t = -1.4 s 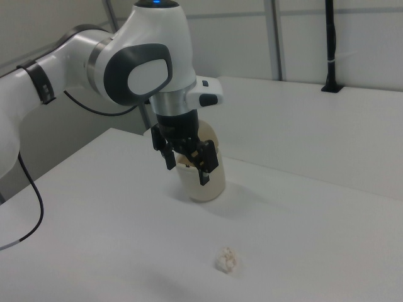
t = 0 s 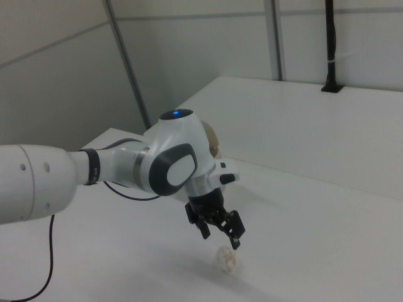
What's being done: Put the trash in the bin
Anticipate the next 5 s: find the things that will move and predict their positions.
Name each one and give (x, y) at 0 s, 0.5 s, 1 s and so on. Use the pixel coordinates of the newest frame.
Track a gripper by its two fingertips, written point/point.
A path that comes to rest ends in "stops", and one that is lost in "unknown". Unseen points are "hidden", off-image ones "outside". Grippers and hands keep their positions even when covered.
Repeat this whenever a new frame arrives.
crumpled white paper: (226, 260) (226, 260) (229, 262) (226, 247) (215, 212) (205, 184) (198, 166) (193, 155) hidden hidden hidden
gripper: (236, 246)/(209, 237) (241, 256)/(215, 248) (241, 268)/(221, 262) (236, 262)/(228, 260) (224, 211)/(218, 209) (205, 180)/(201, 178) (192, 161)/(189, 158) (197, 160)/(188, 150) (199, 165)/(185, 152) (196, 183)/(176, 175) (217, 198)/(192, 189)

